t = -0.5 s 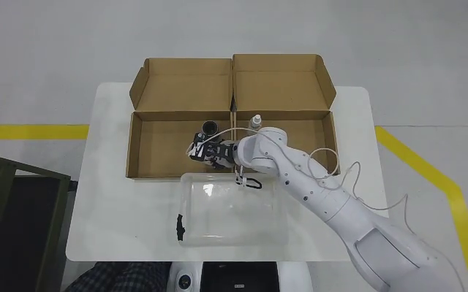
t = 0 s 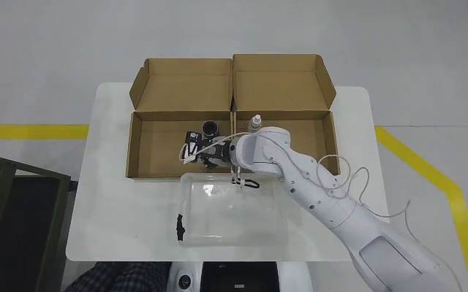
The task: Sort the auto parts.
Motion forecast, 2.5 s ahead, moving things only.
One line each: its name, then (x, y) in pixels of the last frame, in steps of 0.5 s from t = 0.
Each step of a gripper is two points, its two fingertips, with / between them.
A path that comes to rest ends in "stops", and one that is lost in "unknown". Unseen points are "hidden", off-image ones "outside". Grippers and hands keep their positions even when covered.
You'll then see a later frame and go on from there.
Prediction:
robot's right gripper: (193, 160)/(197, 142) (193, 159)/(202, 133) (253, 152)/(277, 125) (296, 171)/(342, 141) (315, 178)/(364, 154) (316, 178)/(366, 154)

